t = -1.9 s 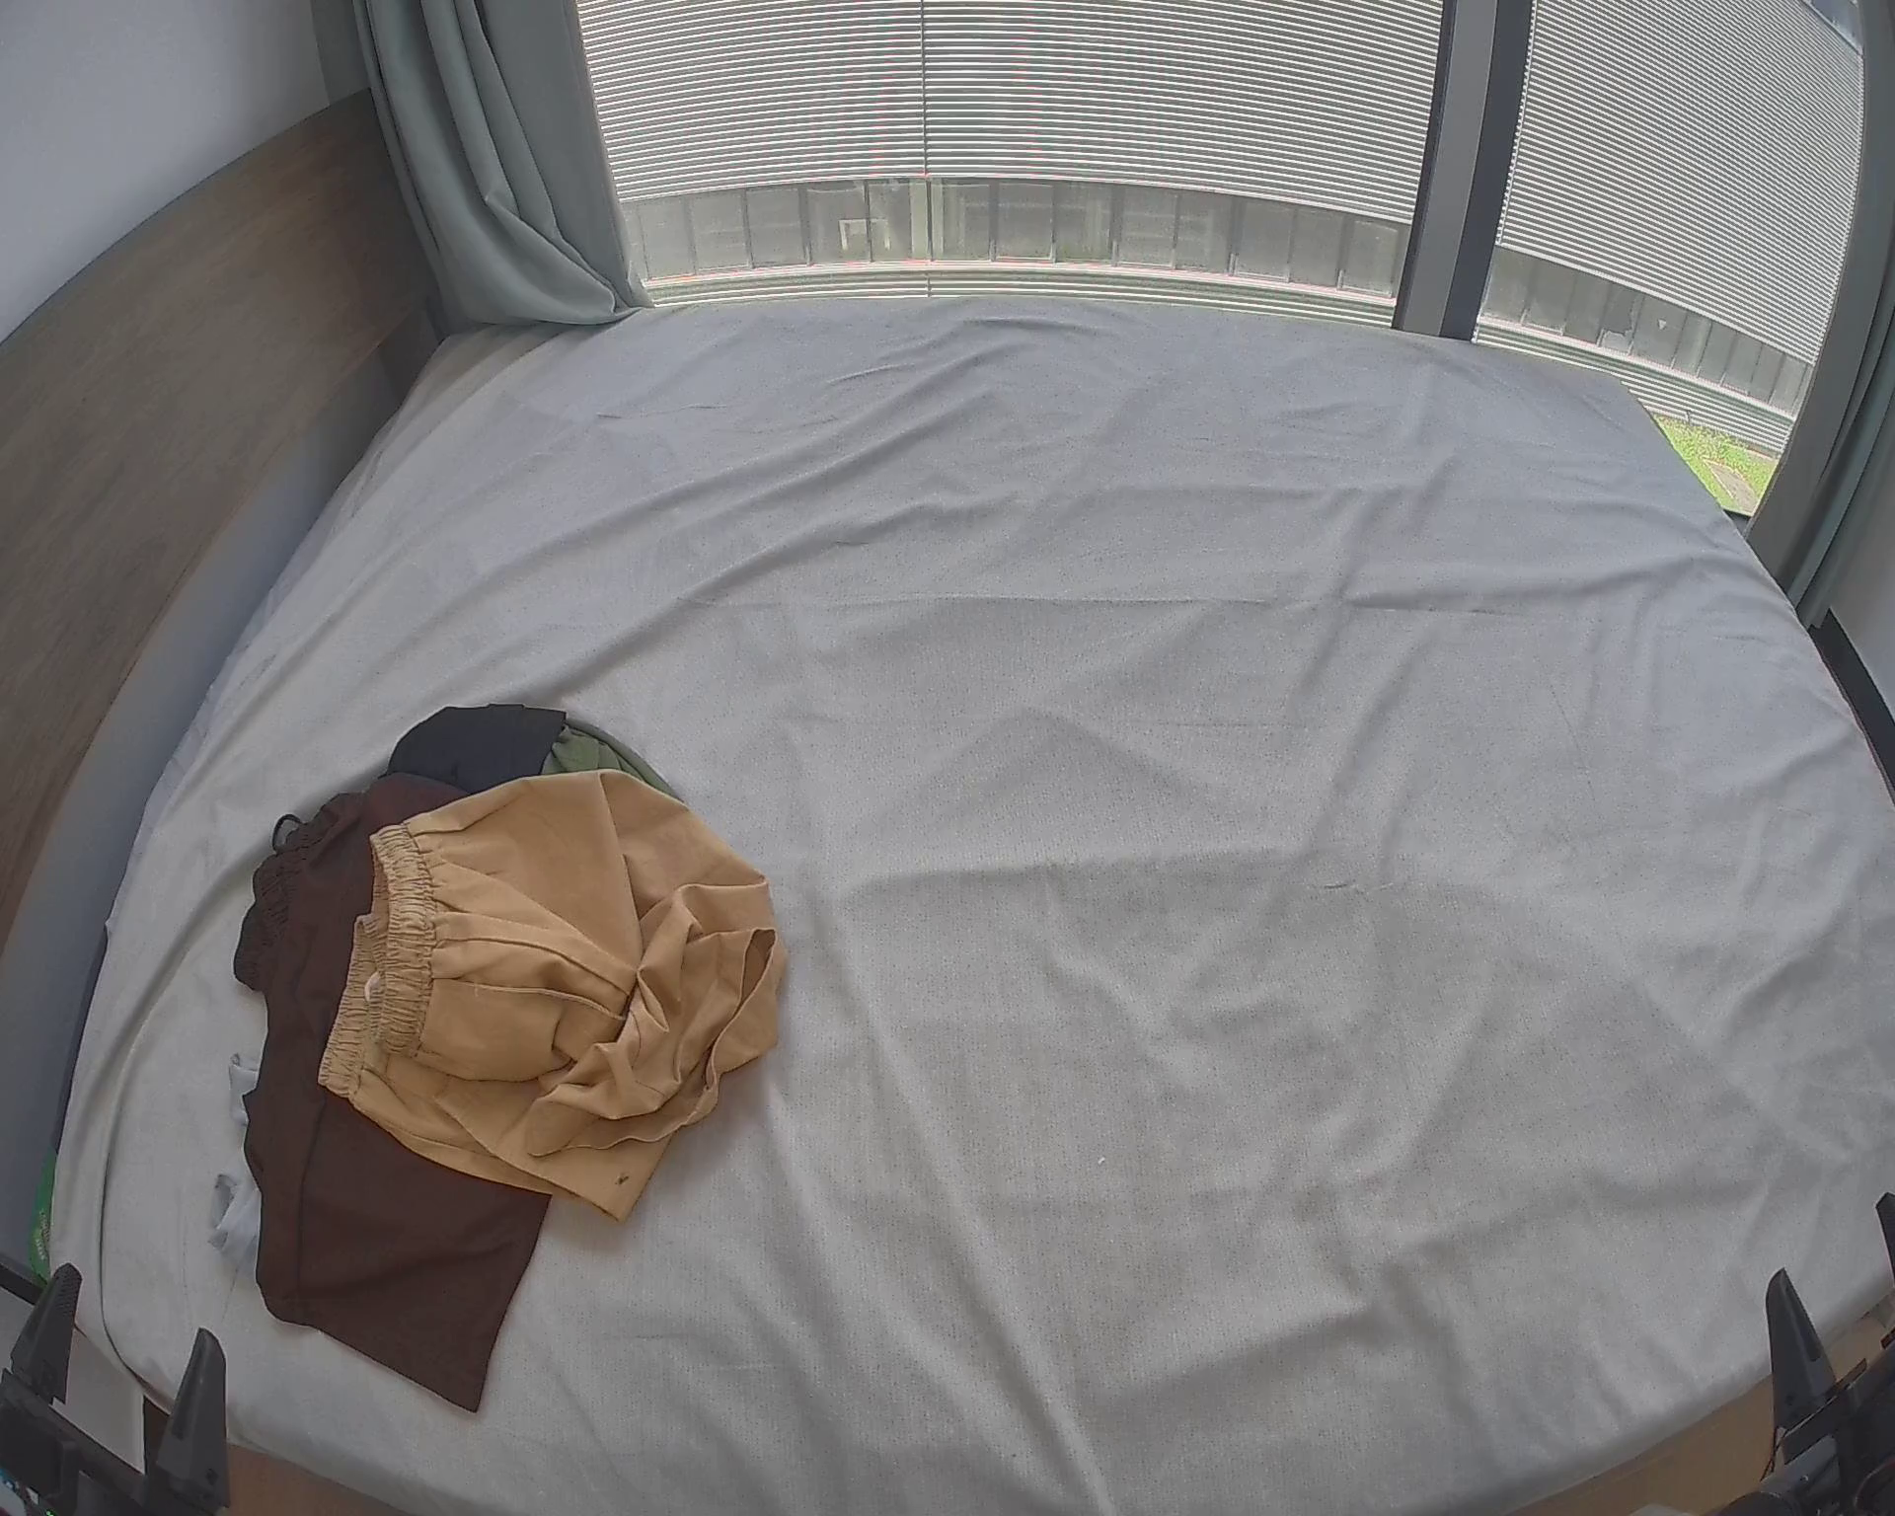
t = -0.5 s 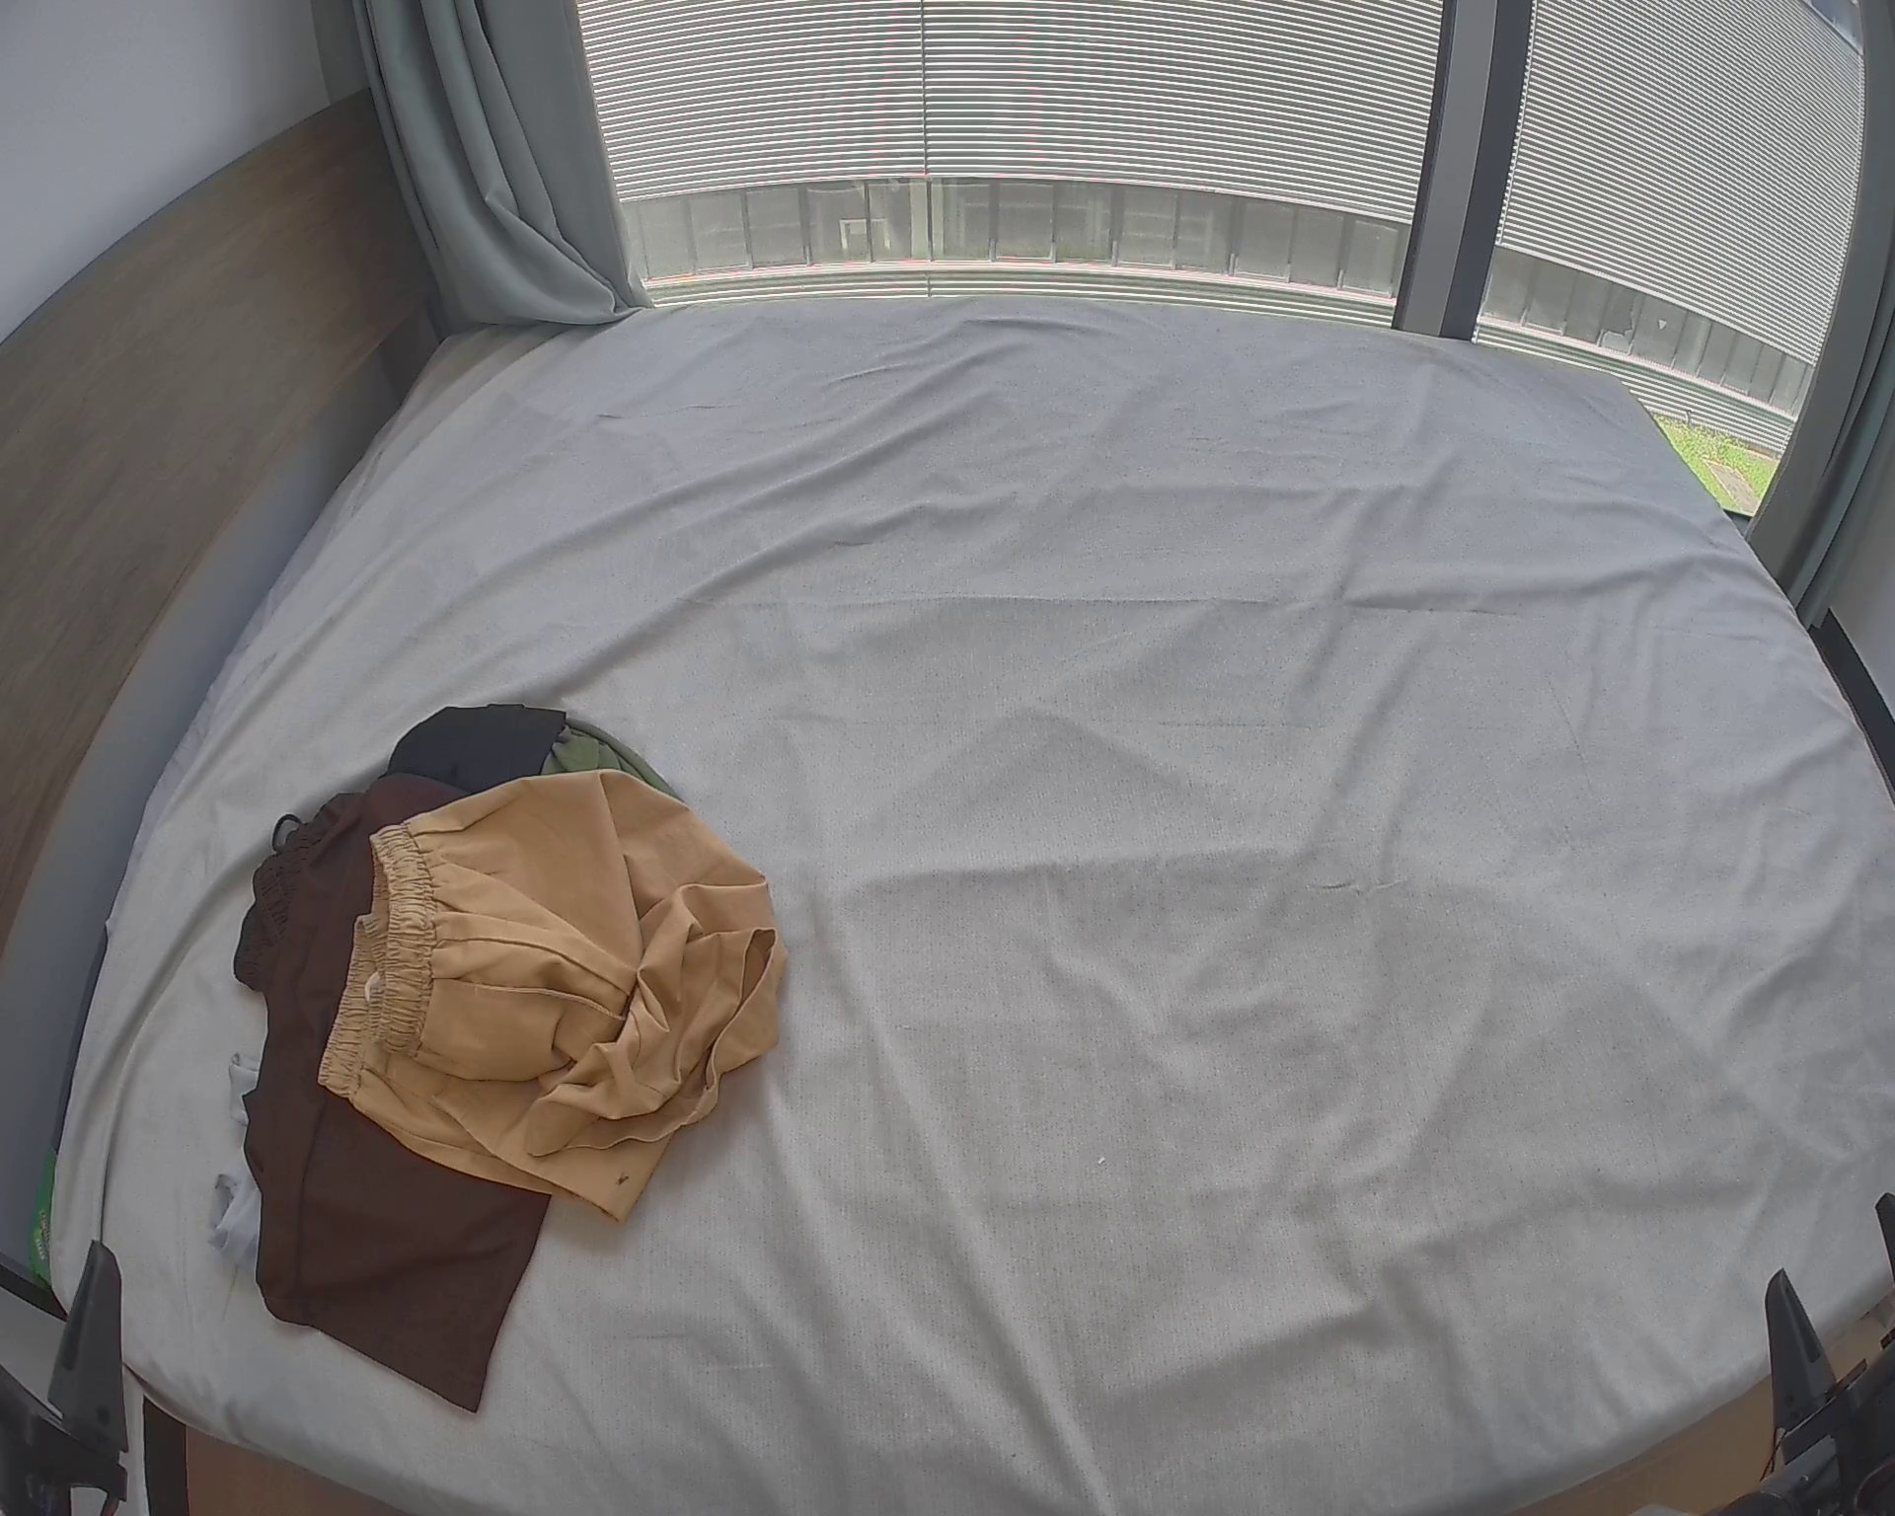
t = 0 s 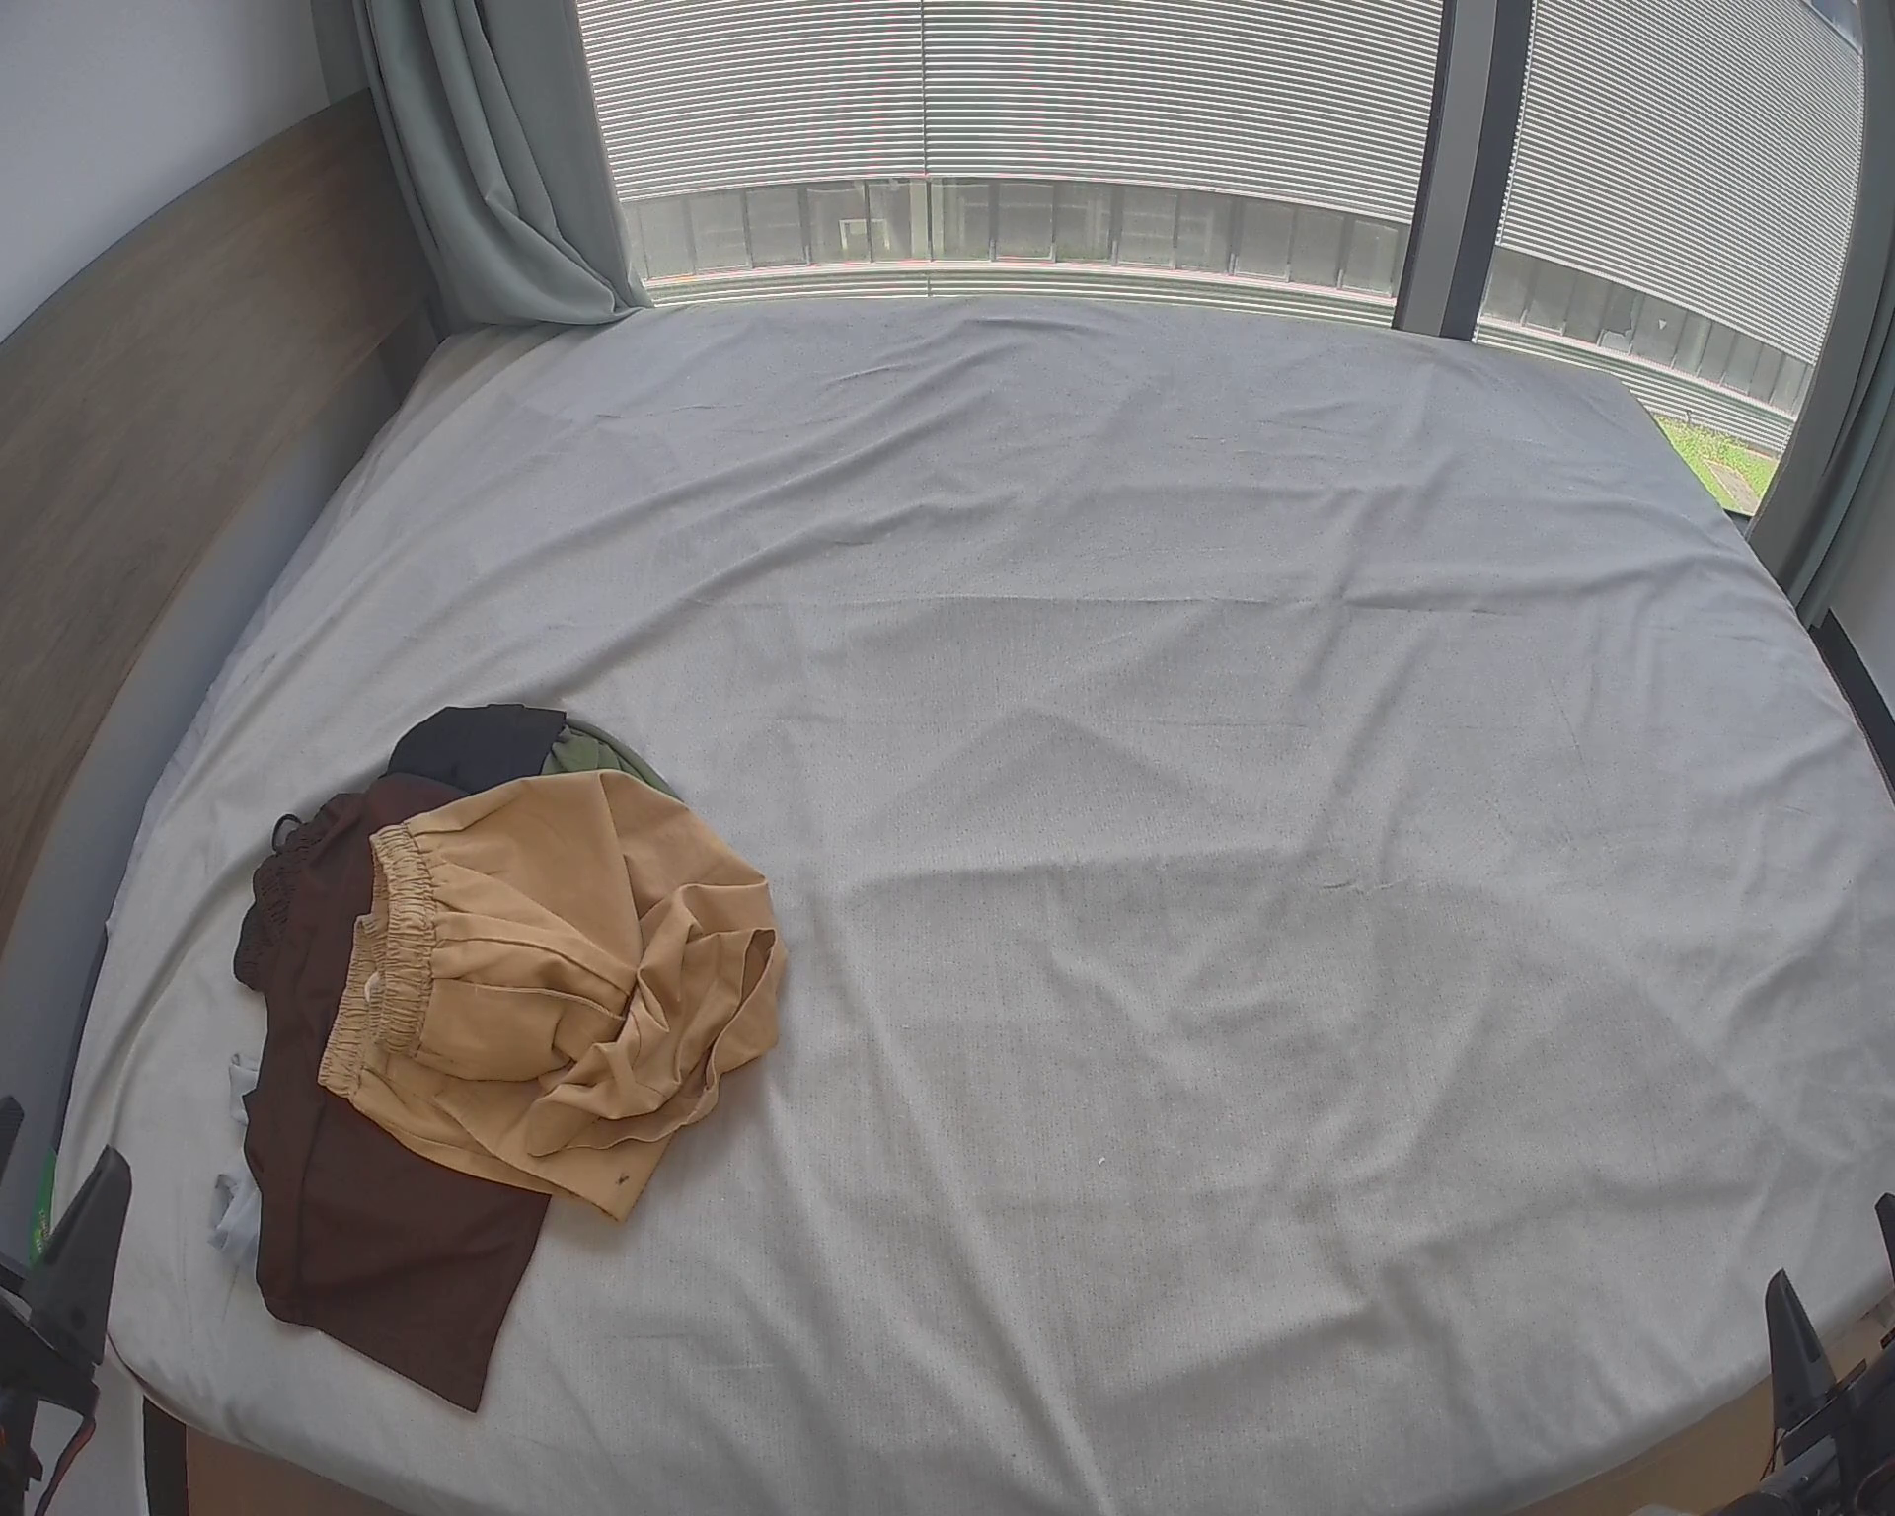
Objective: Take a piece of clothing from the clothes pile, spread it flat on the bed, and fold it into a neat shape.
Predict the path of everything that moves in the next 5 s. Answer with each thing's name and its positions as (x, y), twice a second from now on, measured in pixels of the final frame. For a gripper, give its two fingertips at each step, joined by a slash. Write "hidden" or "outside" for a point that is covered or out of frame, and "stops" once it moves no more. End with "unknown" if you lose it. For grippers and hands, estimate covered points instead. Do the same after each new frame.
robot's left gripper: (20, 1106)/(119, 1159) (112, 1106)/(211, 1146) (198, 1092)/(301, 1139) (262, 1040)/(354, 1083) (292, 1005)/(365, 1031) (299, 999)/(362, 1004) (310, 971)/(371, 973) (312, 962)/(364, 958) (340, 962)/(392, 956) (368, 957)/(422, 954) (418, 970)/(473, 972)

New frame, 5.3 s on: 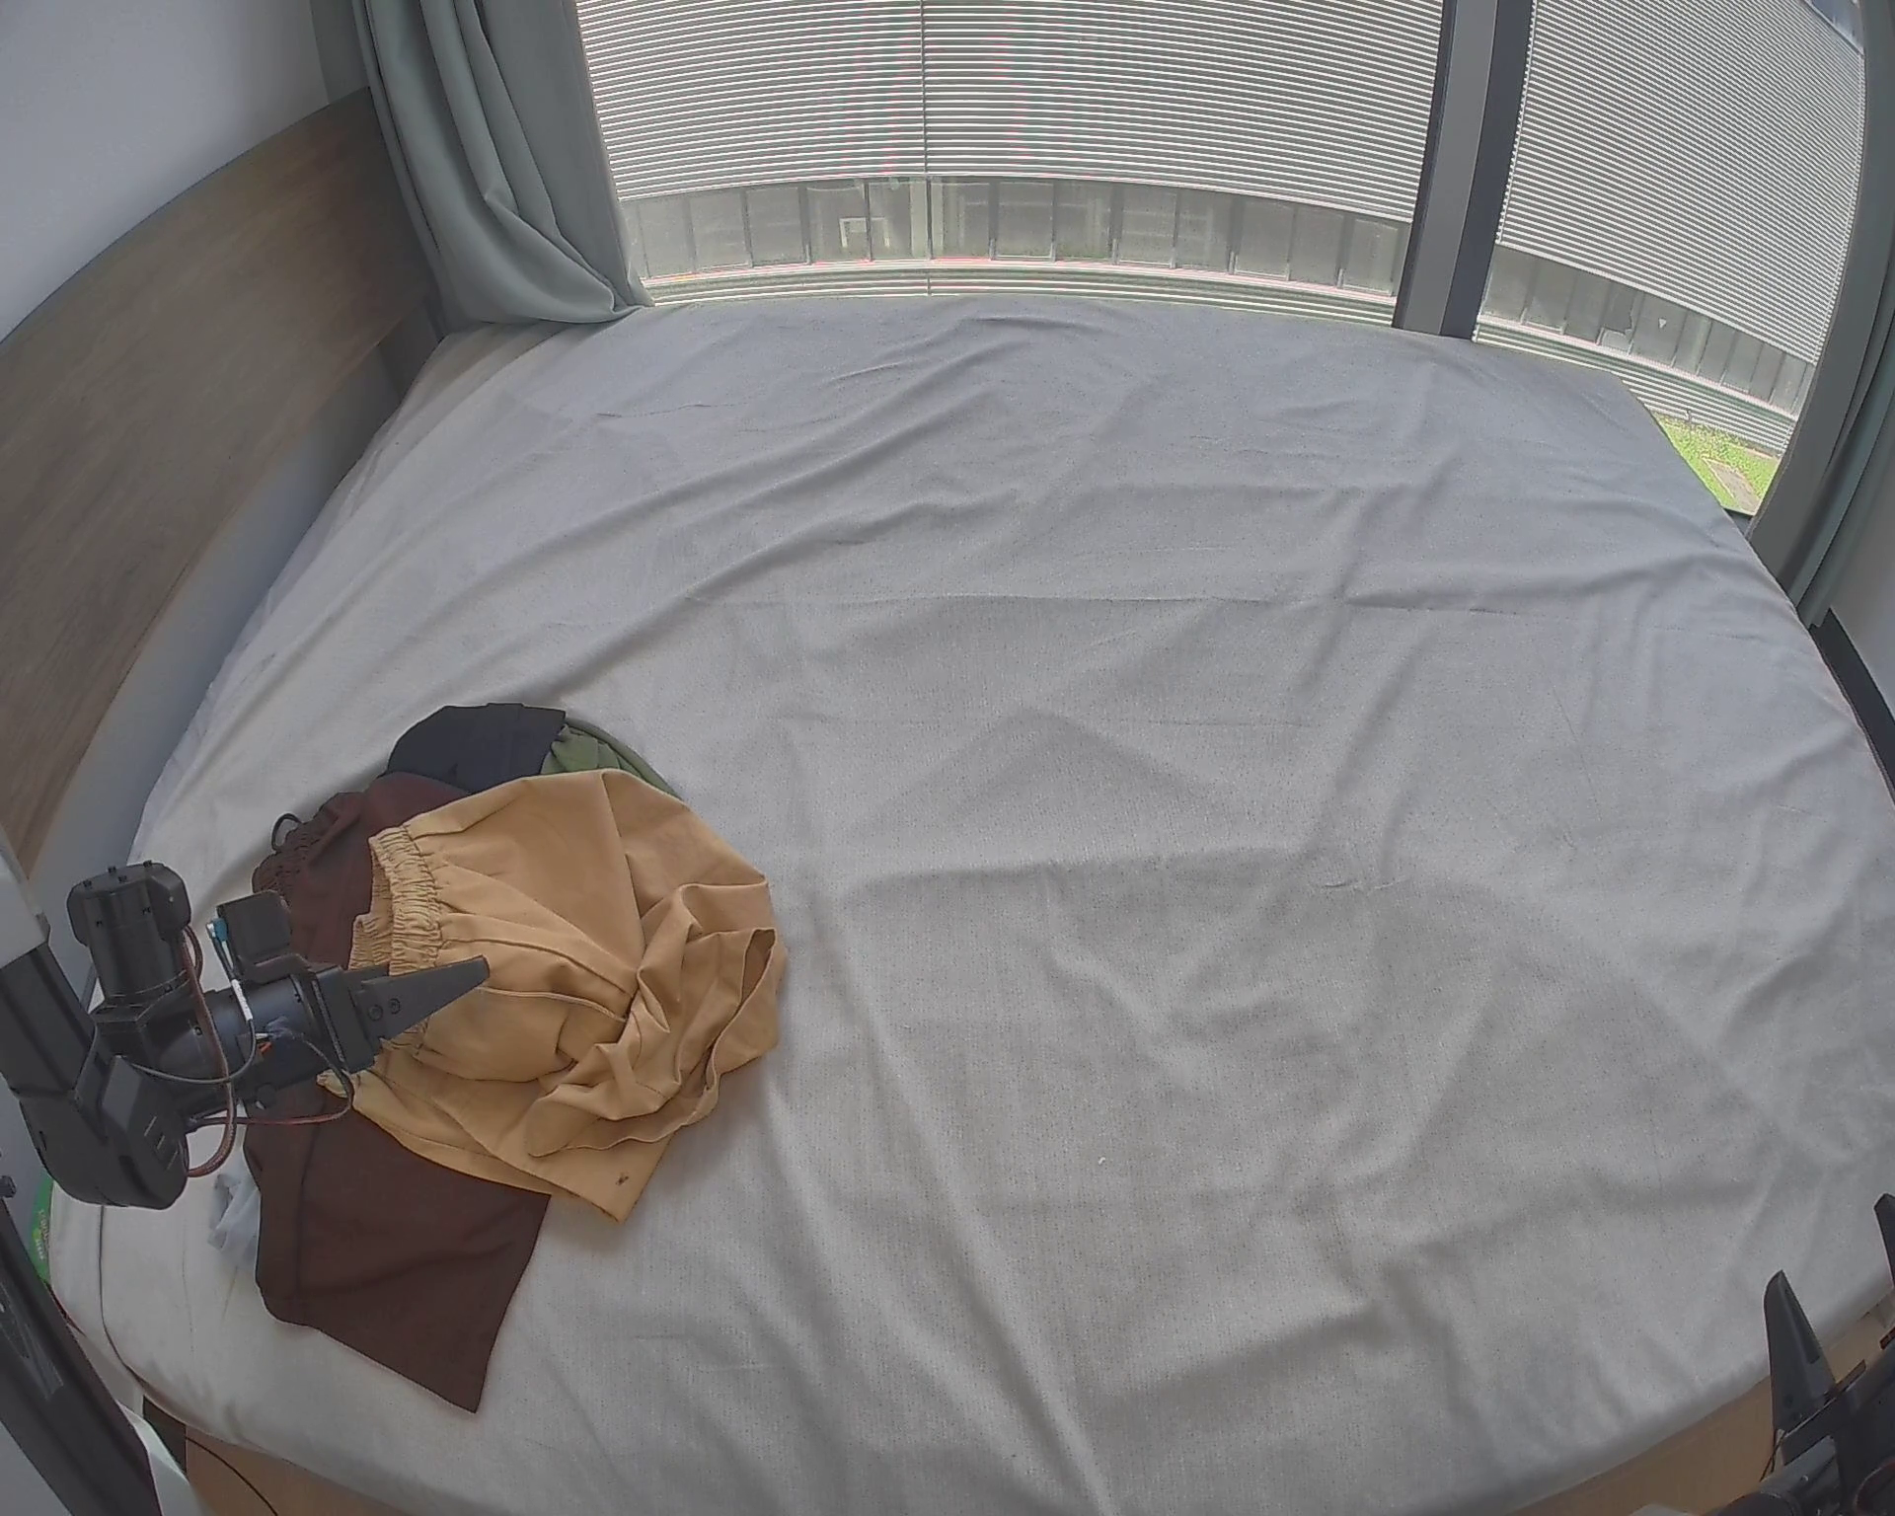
tan drawstring shorts: (557, 989) (557, 989) (557, 989) (561, 989) (565, 990) (570, 991) (576, 992) (580, 989) (595, 975) (662, 974) (741, 977)
robot's left gripper: (429, 968)/(485, 972) (450, 966)/(510, 973) (470, 973)/(496, 976) (466, 953)/(469, 953) (451, 927)/(454, 926) (440, 877)/(443, 876) (471, 856)/(474, 855) (506, 826)/(508, 823) (530, 729)/(532, 723) (597, 691)/(599, 684) (675, 641)/(677, 633)

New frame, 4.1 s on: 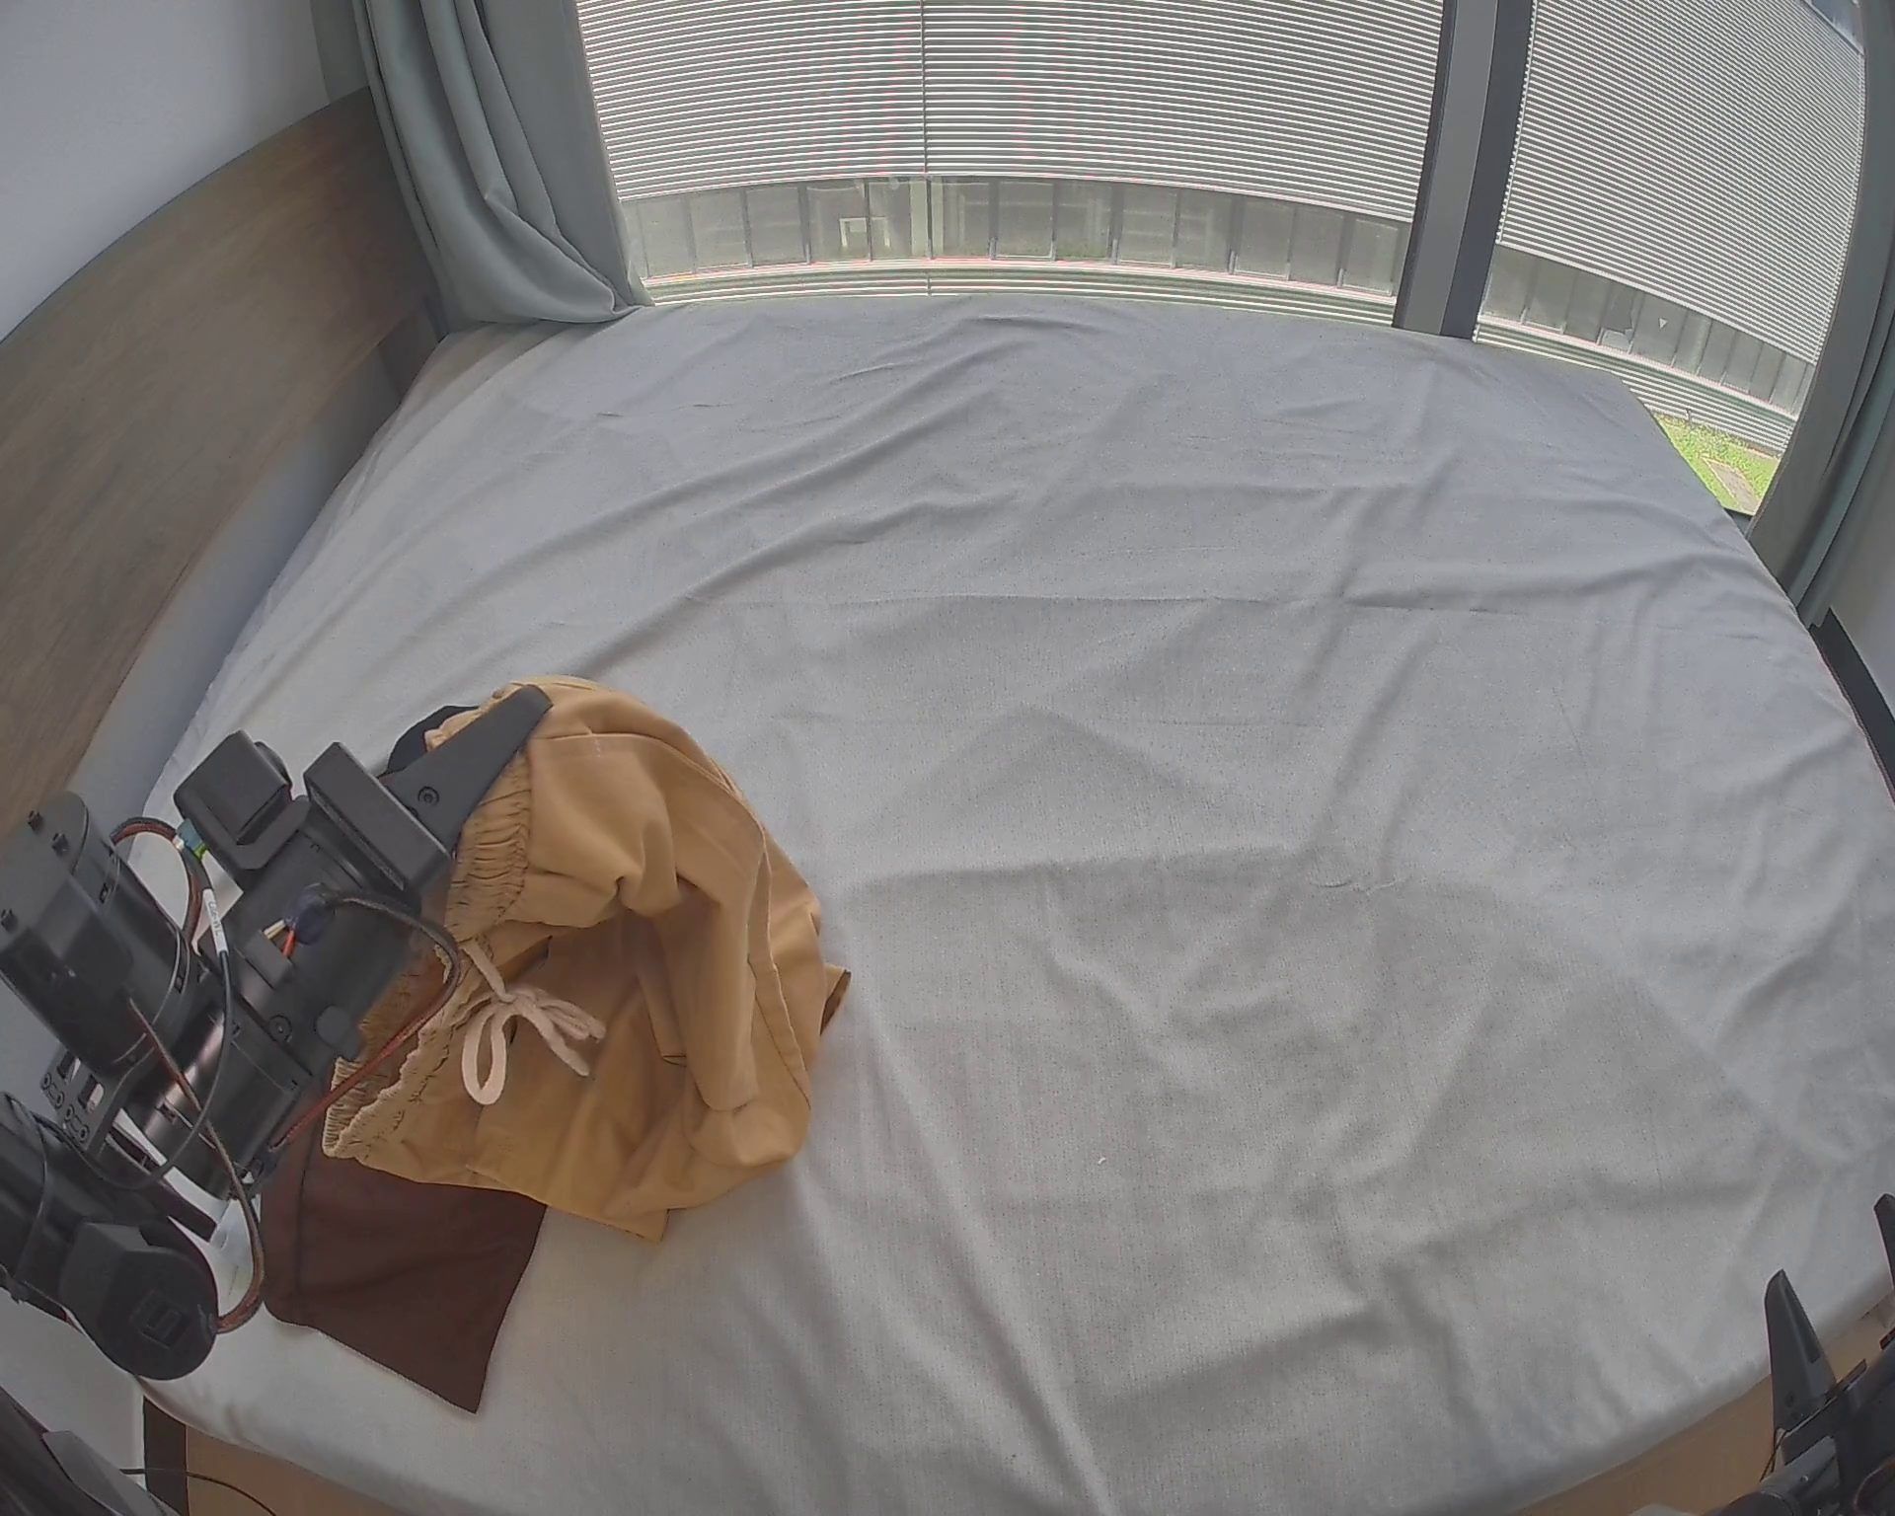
tan drawstring shorts: (598, 971) (677, 974) (757, 978) (839, 993) (933, 1044) (1037, 1064) (1167, 1084) (1358, 994) (1311, 1011) (1201, 1083) (1161, 1090)
robot's left gripper: (536, 713)/(538, 706) (608, 685)/(610, 677) (702, 640)/(704, 632) (885, 657)/(889, 649) (1103, 791)/(1110, 786) (1338, 912)/(1347, 908) (1514, 867)/(1523, 862) (1652, 413)/(1660, 398) (1304, 731)/(1312, 723) (1005, 950)/(1012, 947) (905, 935)/(911, 931)

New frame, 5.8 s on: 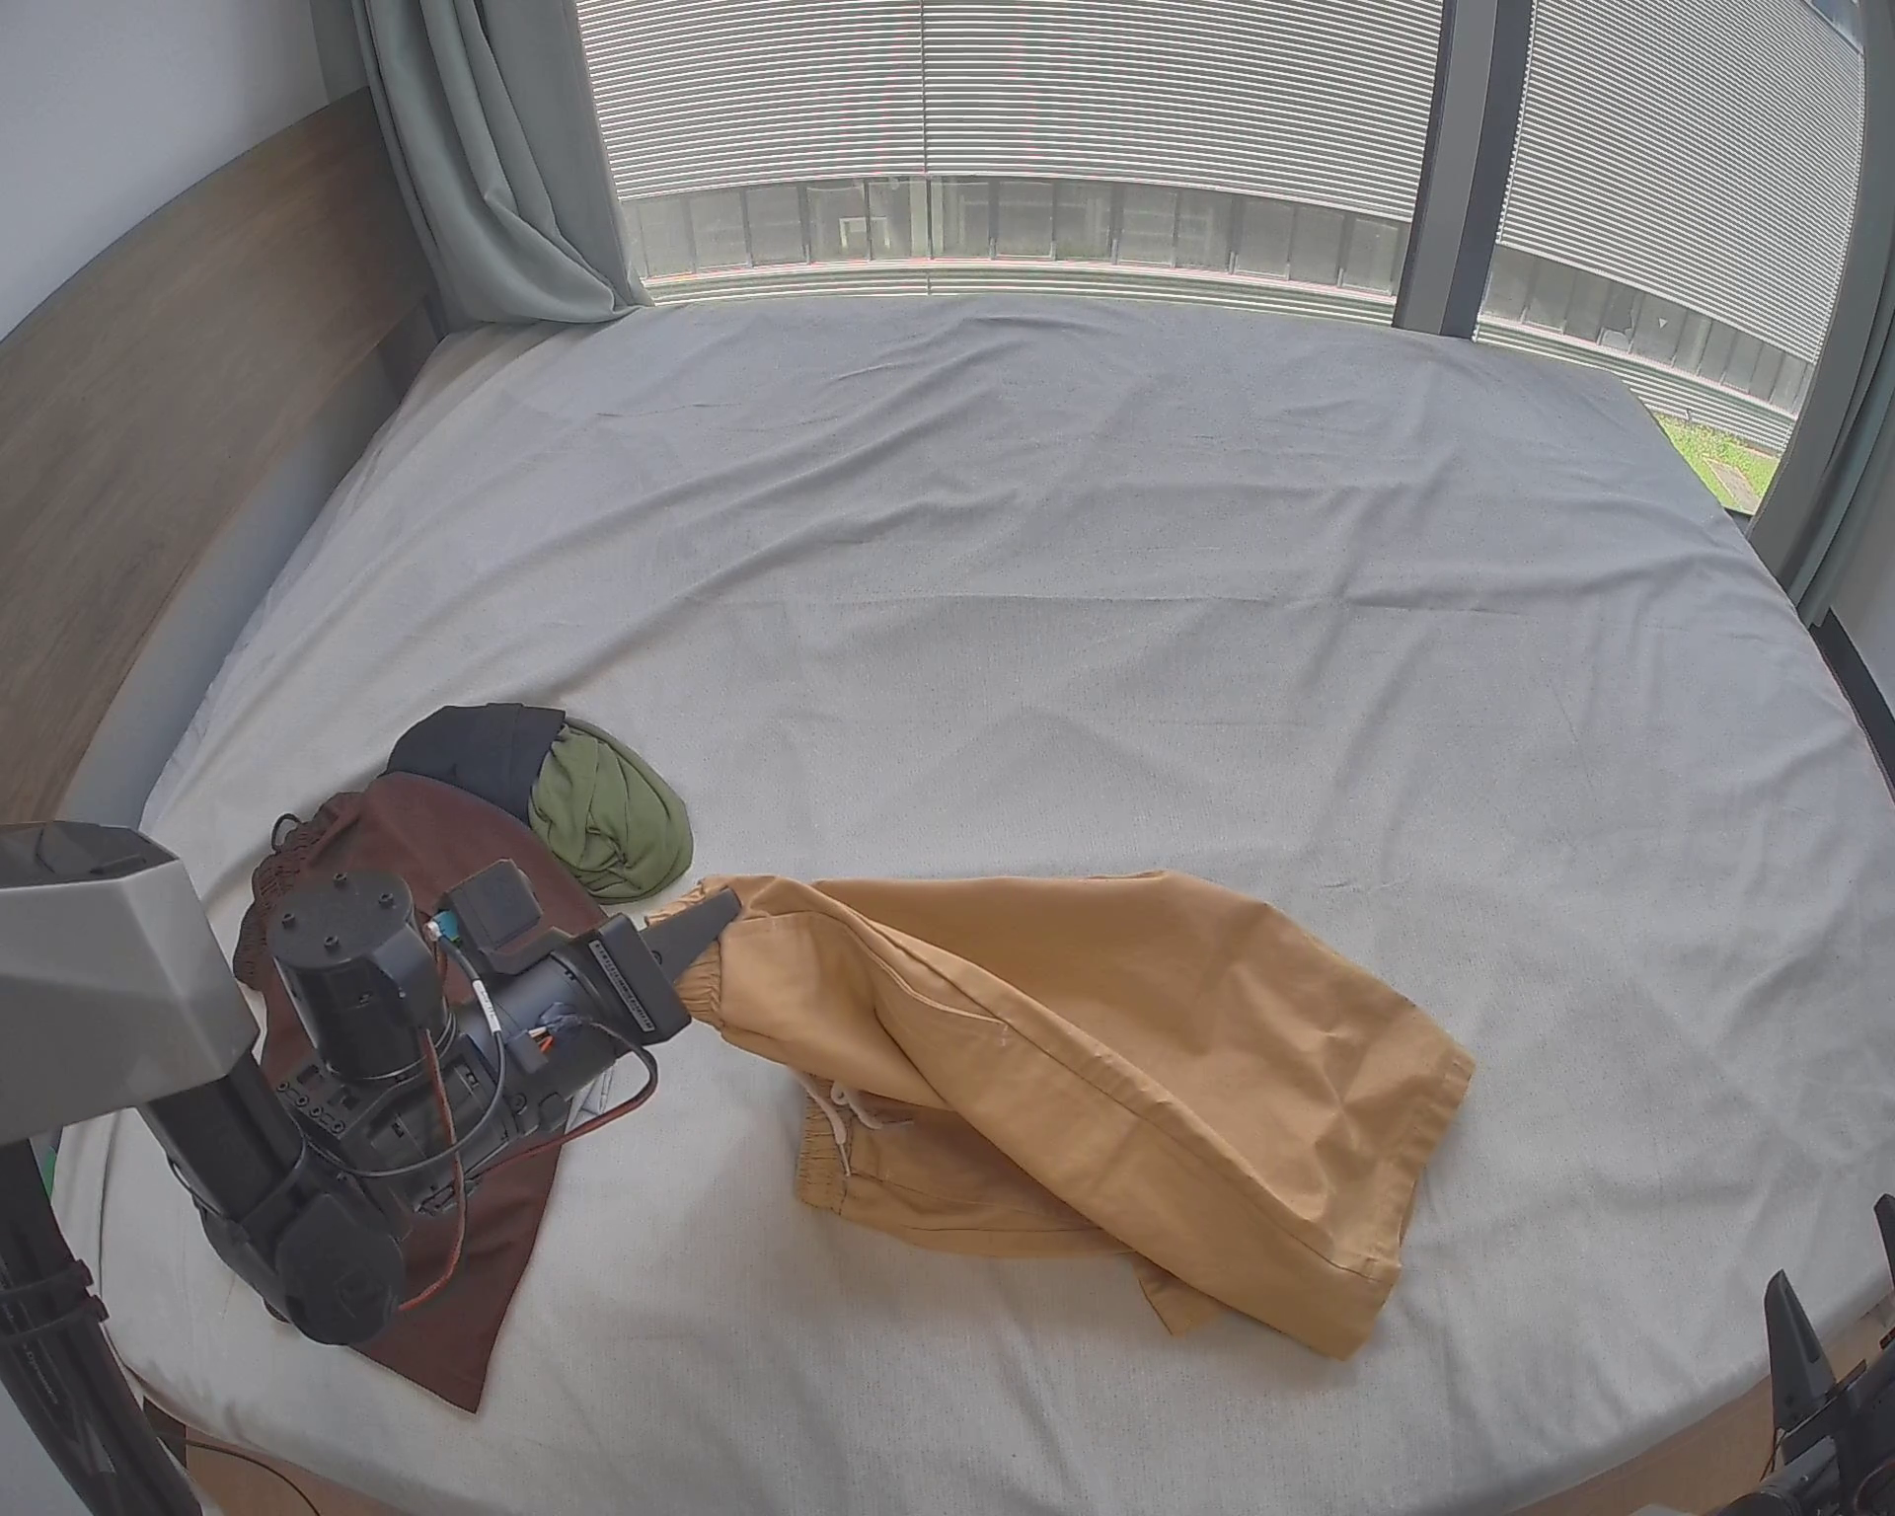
robot's right gripper: (1779, 1274)/(1881, 1200) (1781, 1272)/(1881, 1200) (1779, 1274)/(1881, 1200) (1865, 1190)/outside (1772, 1205)/(1865, 1119) (1647, 1285)/(1735, 1178) (1570, 1282)/(1647, 1184) (1505, 1261)/(1577, 1176) (1440, 1247)/(1512, 1175) (1393, 1264)/(1469, 1206) (1361, 1286)/(1439, 1245)

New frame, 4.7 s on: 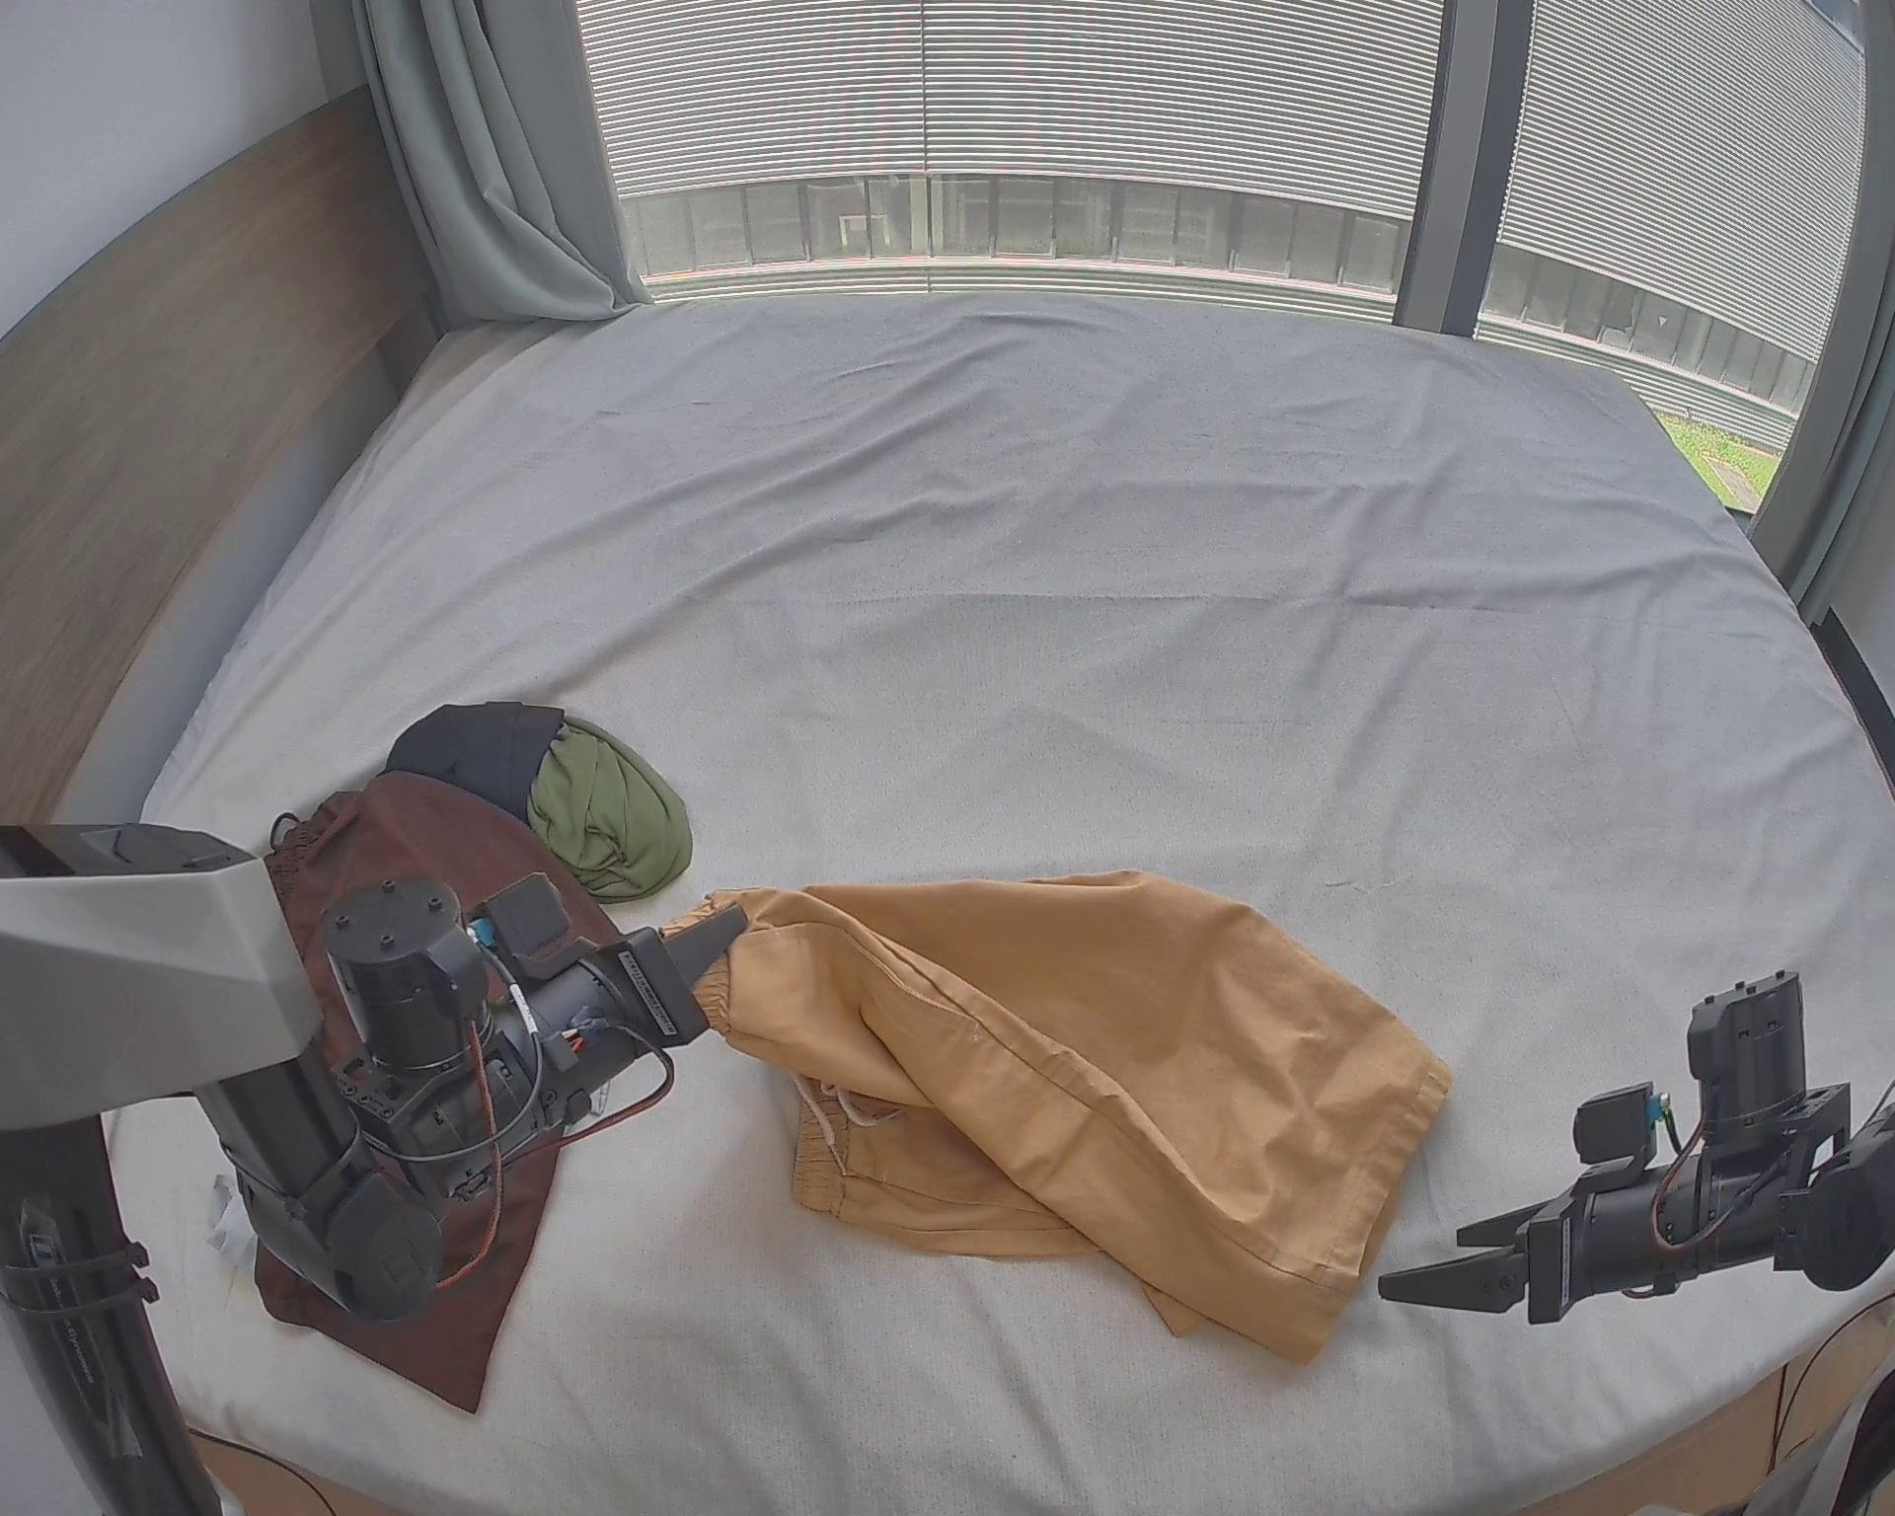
robot's left gripper: (735, 922)/(740, 920) (739, 925)/(744, 923) (744, 928)/(750, 926) (741, 923)/(747, 921) (739, 922)/(744, 920) (689, 907)/(694, 905) (655, 948)/(660, 947) (673, 930)/(678, 929) stops
robot's right gripper: (1382, 1280)/(1459, 1231) (1343, 1290)/(1419, 1249) (1280, 1297)/(1355, 1267) (1244, 1327)/(1319, 1293) (1297, 1260)/(1301, 1259) (1403, 1050)/(1406, 1050) (1411, 1012)/(1414, 1011) (1365, 1114)/(1368, 1113) (1322, 1114)/(1377, 1107) (1283, 1090)/(1333, 1101) (1286, 1086)/(1312, 1097)

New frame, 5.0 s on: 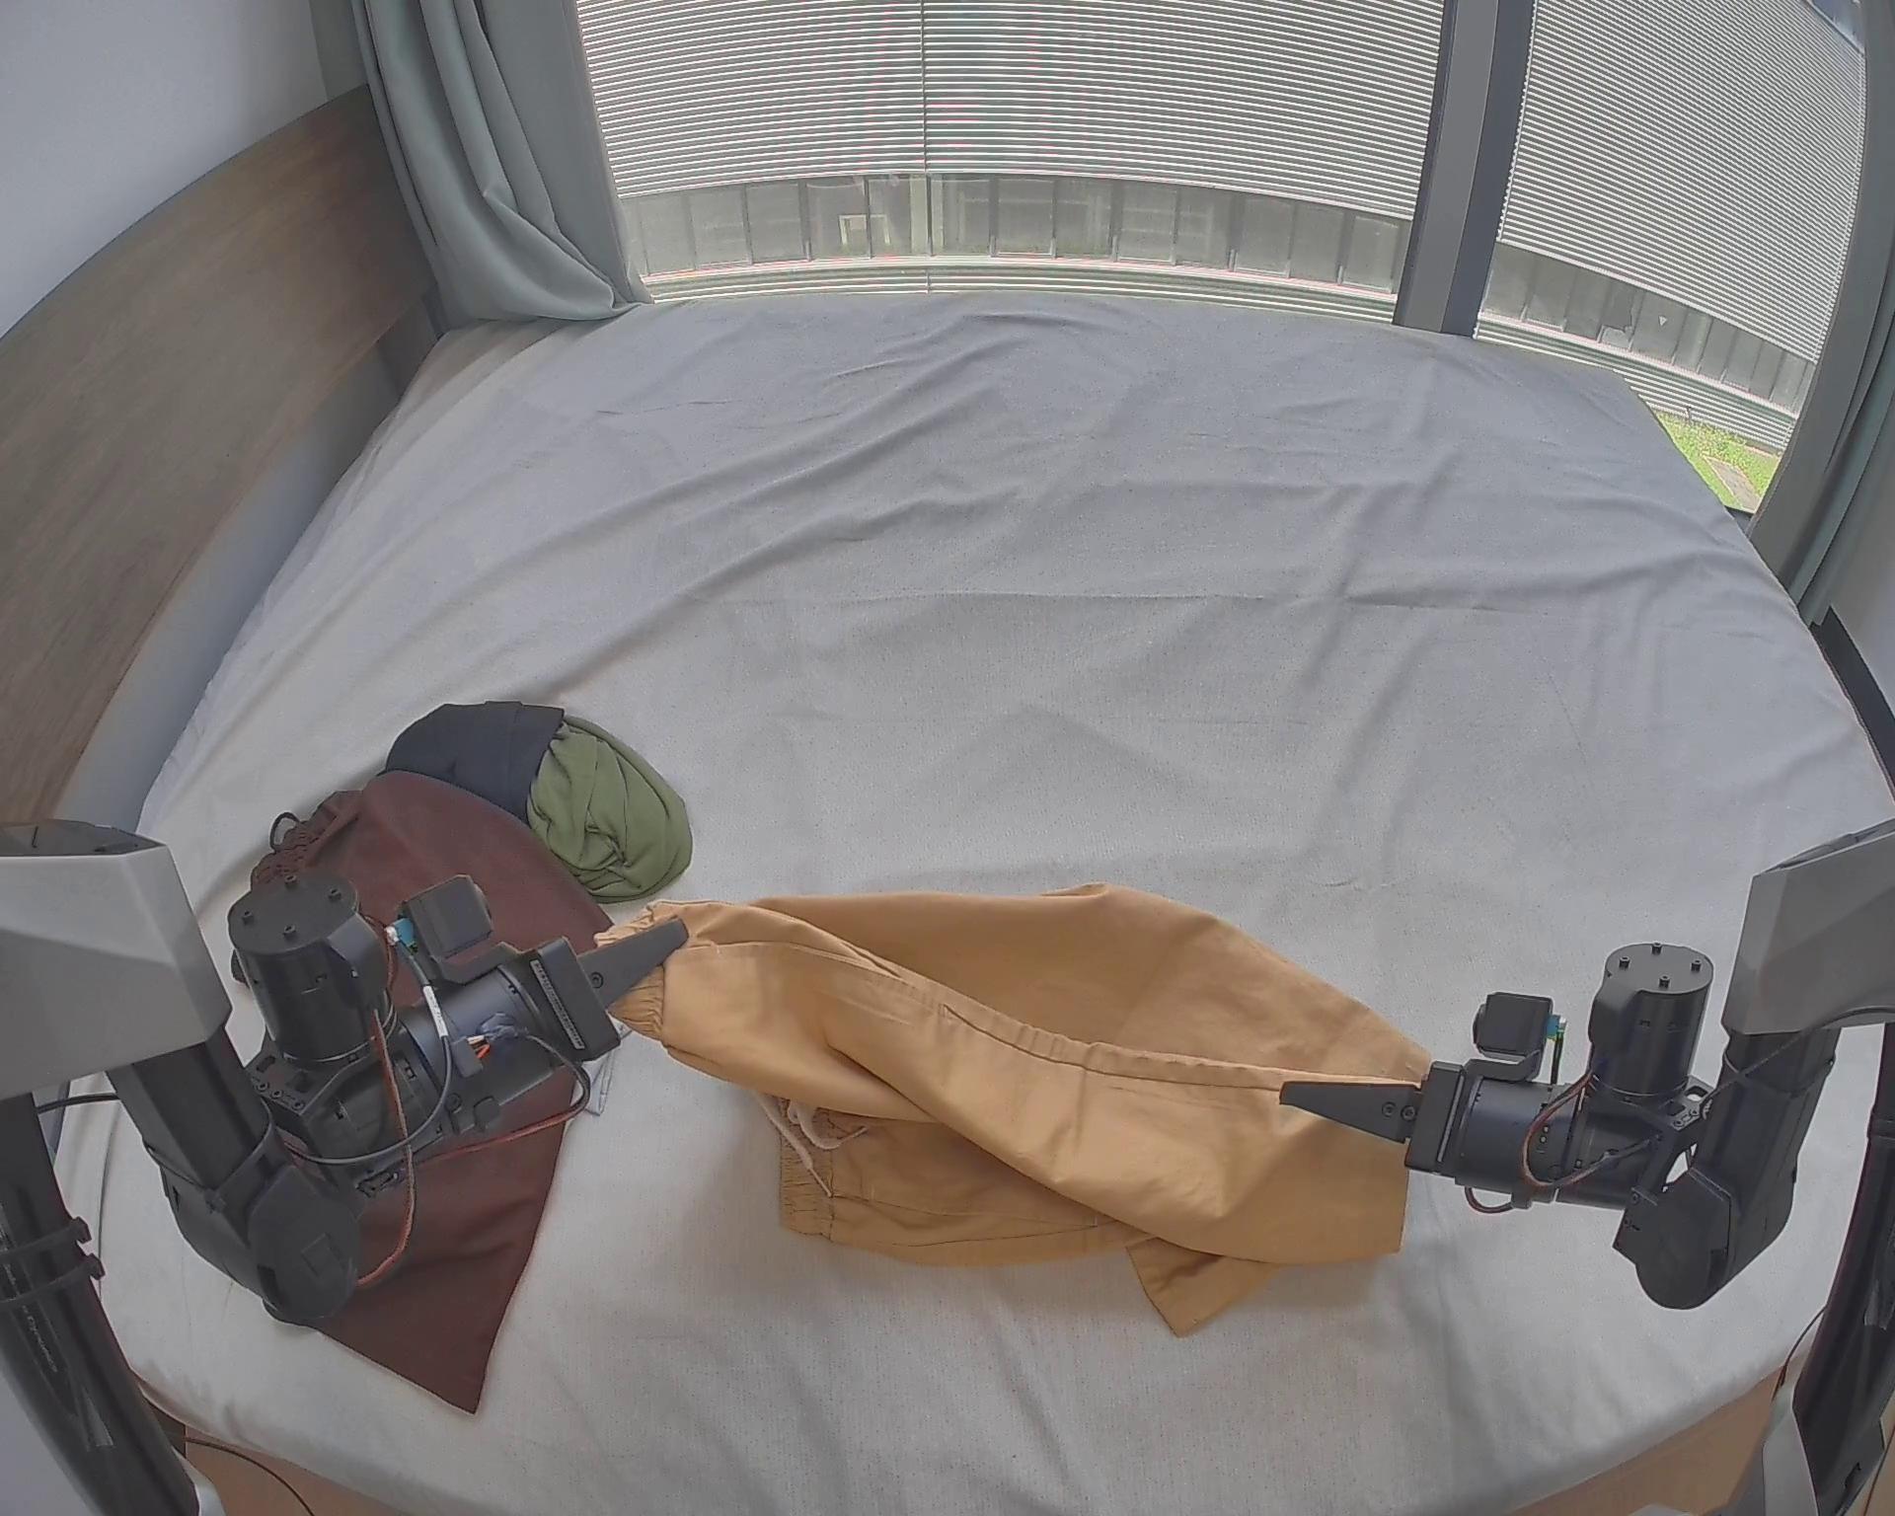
tan drawstring shorts: (1048, 1081) (1048, 1072) (1040, 1052) (1032, 1032) (1024, 1013) (1014, 1000) (1030, 987) stops
robot's left gripper: (677, 935)/(681, 934) (677, 920)/(681, 919) (664, 839)/(669, 837) (635, 791)/(639, 789) (610, 783)/(614, 782) (577, 779)/(581, 778) (589, 786)/(593, 785) (620, 795)/(624, 794) (626, 794)/(630, 793) (627, 797)/(631, 795) (622, 778)/(627, 776)
robot's right gripper: (1286, 1086)/(1312, 1097) (1308, 1067)/(1310, 1068) (1342, 954)/(1343, 954) (1374, 887)/(1375, 887) (1396, 842)/(1397, 843) (1411, 820)/(1412, 821) (1449, 784)/(1450, 785) (1472, 772)/(1473, 773) (1483, 772)/(1484, 773) (1478, 784)/(1480, 785) (1458, 775)/(1459, 776)

